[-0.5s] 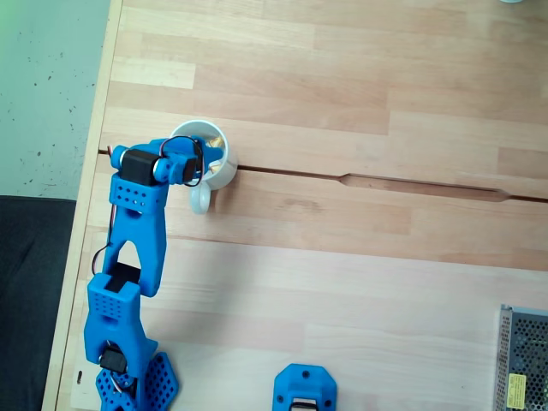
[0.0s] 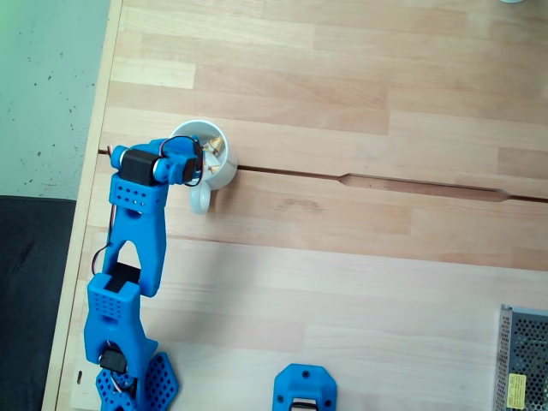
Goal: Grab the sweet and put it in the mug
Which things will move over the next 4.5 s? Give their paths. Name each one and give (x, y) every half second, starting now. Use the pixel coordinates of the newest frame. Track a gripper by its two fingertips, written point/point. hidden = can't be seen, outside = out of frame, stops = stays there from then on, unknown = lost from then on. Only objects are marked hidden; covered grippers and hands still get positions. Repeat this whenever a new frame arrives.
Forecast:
blue robot gripper: (198, 144)/(194, 141) (166, 161)/(162, 158) (134, 179)/(131, 176) (139, 236)/(134, 232) (146, 264)/(141, 261) stops

